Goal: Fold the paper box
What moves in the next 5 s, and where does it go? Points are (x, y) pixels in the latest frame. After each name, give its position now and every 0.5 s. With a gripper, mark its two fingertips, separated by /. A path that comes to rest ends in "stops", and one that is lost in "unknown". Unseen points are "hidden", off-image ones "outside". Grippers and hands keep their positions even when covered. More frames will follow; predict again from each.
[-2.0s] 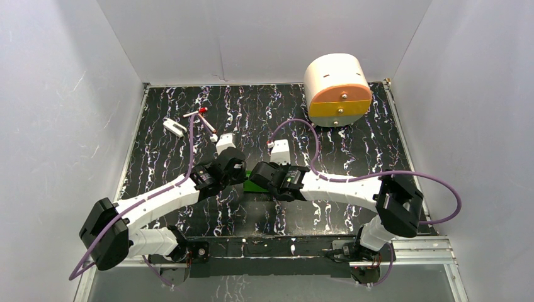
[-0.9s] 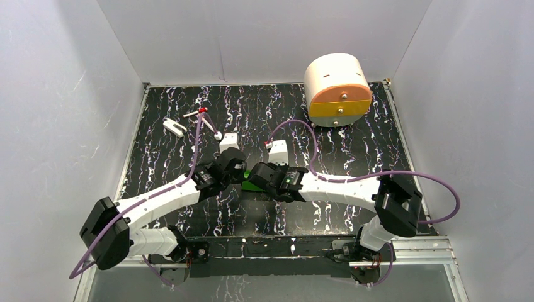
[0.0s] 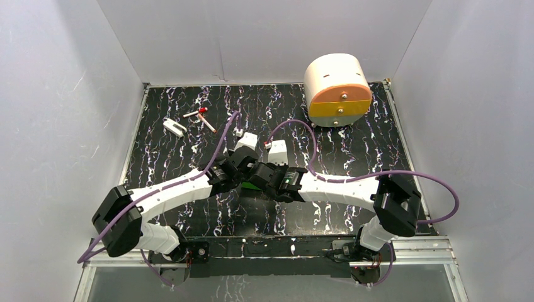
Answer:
robot's left gripper: (242, 168)/(243, 169) (242, 168)/(243, 169) (241, 172)/(242, 172) (242, 173)/(243, 173) (244, 173)/(245, 173) (244, 173)/(245, 173) (244, 173)/(245, 173) (243, 173)/(245, 174) (235, 179)/(252, 180) (226, 168)/(240, 162) (236, 172)/(243, 167)
robot's right gripper: (277, 177)/(277, 177) (278, 177)/(278, 177) (276, 177)/(276, 177) (273, 181)/(277, 181) (277, 178)/(289, 180) (279, 166)/(288, 171) (278, 173)/(282, 176) (278, 176)/(281, 177) stops

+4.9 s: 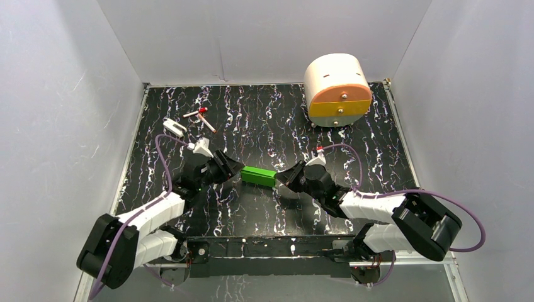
robot's left gripper: (235, 169)/(243, 164) (239, 170)/(242, 169) (238, 170)/(239, 168) (237, 169)/(239, 167) (235, 170)/(240, 166) (214, 154)/(229, 149) (188, 162)/(210, 160) (182, 162)/(205, 160) (179, 162)/(202, 160) stops
robot's right gripper: (277, 175)/(278, 176) (277, 176)/(278, 176) (276, 174)/(276, 175) (275, 174)/(281, 175) (267, 166)/(284, 154) (257, 173)/(268, 153) (260, 179)/(264, 163) (261, 171)/(262, 165) (263, 169)/(262, 160) (264, 181)/(265, 160) (297, 148)/(318, 135)

